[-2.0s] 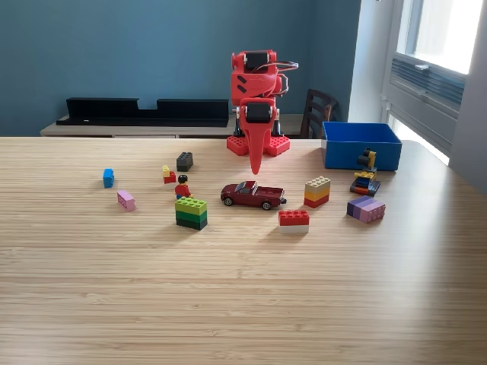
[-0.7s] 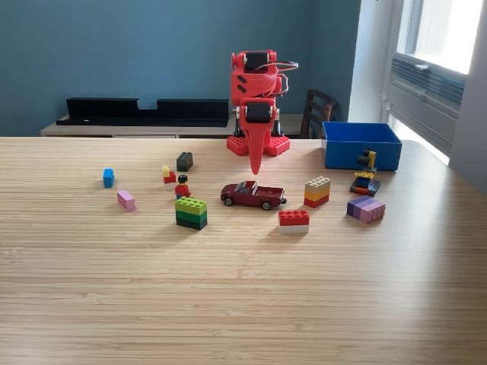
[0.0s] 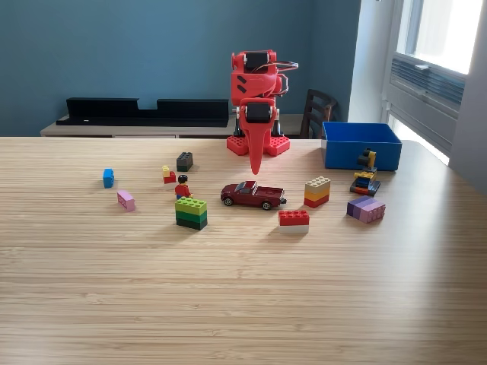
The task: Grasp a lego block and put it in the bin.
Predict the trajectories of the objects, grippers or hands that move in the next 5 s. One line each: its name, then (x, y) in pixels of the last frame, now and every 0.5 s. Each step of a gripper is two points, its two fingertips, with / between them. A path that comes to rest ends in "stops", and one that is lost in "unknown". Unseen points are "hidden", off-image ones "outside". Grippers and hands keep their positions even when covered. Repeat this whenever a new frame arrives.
gripper: (256, 174)/(256, 174) (256, 174)/(256, 174) (256, 174)/(256, 174) (256, 174)/(256, 174) (255, 169)/(255, 169) (219, 132)/(219, 132) (181, 152)/(176, 152) (183, 153)/(165, 153) (198, 155)/(176, 157) (200, 154)/(181, 158) (195, 166)/(178, 167)

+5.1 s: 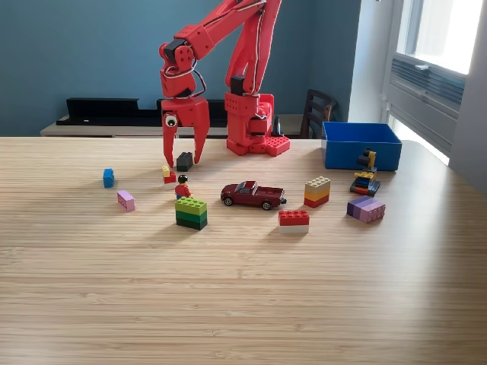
dark gray lego block: (185, 161) (181, 161) (188, 162) (210, 146) hidden (347, 103) (358, 102) (359, 106) (362, 121) hidden hidden
gripper: (193, 166)/(176, 168) (188, 171)/(180, 172) (194, 178)/(188, 178) (211, 152)/(206, 153) (292, 120)/(292, 122) (345, 109)/(351, 111) (357, 108)/(363, 109) (357, 110)/(363, 111) (356, 128)/(371, 133) (363, 117)/(367, 118) (385, 101)/(386, 101)

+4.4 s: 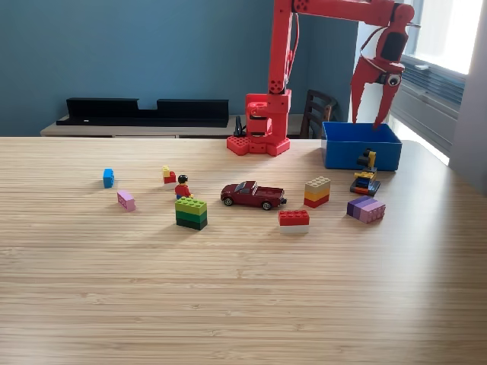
gripper: (358, 125)/(370, 128) (391, 97)/(391, 97) (331, 114)/(331, 114) (318, 115)/(318, 115) (314, 116)/(314, 116) (308, 116)/(308, 116) (307, 132)/(309, 133) (338, 143)/(362, 147) (343, 181)/(367, 190) (345, 209)/(371, 224) (350, 213)/(363, 220)

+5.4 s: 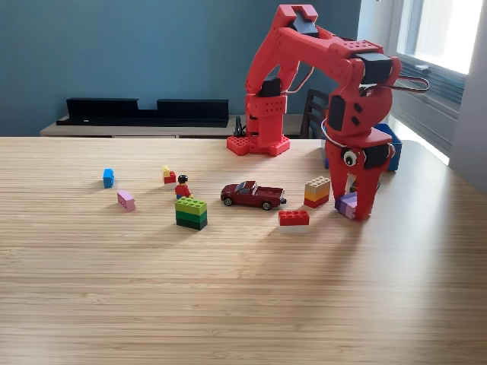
purple striped lego stack: (353, 206) (370, 149) (383, 115) (368, 111) (377, 135) (380, 141) stops
gripper: (345, 209)/(355, 217) (360, 146)/(374, 147) (380, 120)/(395, 121) (358, 117)/(372, 119) (354, 115)/(377, 120) (374, 105)/(374, 105) (372, 100)/(372, 100) (345, 114)/(345, 114) (343, 115)/(343, 115) (340, 118)/(340, 118) (283, 131)/(283, 131)

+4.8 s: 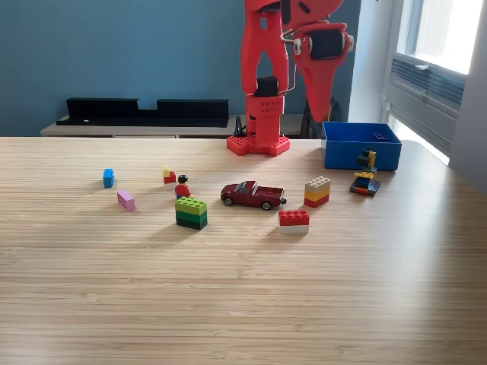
green striped lego stack: (191, 213) (191, 213) (191, 213) (191, 213) (192, 213) (189, 210) (216, 178) (301, 109) (376, 113) hidden hidden
gripper: (319, 123)/(319, 123) (215, 150)/(214, 150) (191, 168)/(190, 168) (186, 188)/(170, 190) (199, 213)/(182, 221) (199, 220)/(194, 222) (191, 204)/(186, 206) (301, 125)/(301, 125) (376, 121)/(382, 122) (365, 123)/(371, 124) (364, 122)/(379, 125)

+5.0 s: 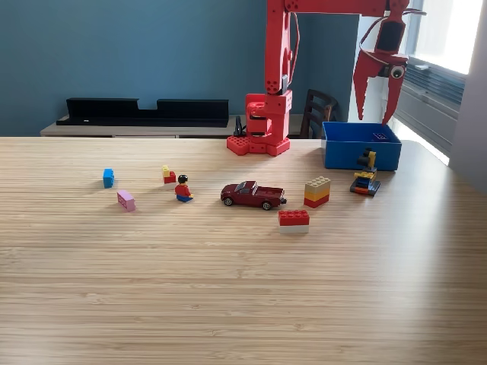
pink lego brick: (126, 200) (126, 200) (126, 200) (126, 200) (126, 200) (126, 200) (126, 200) (126, 200) (126, 200) (132, 199) (212, 170)
gripper: (364, 122)/(379, 125) (366, 118)/(366, 118) (335, 122)/(335, 122) (325, 123)/(325, 123) (240, 134)/(239, 134) (155, 152)/(142, 151) (149, 161)/(117, 157) (137, 185)/(105, 185) (133, 205)/(115, 206) (136, 206)/(131, 206) (149, 160)/(144, 161)

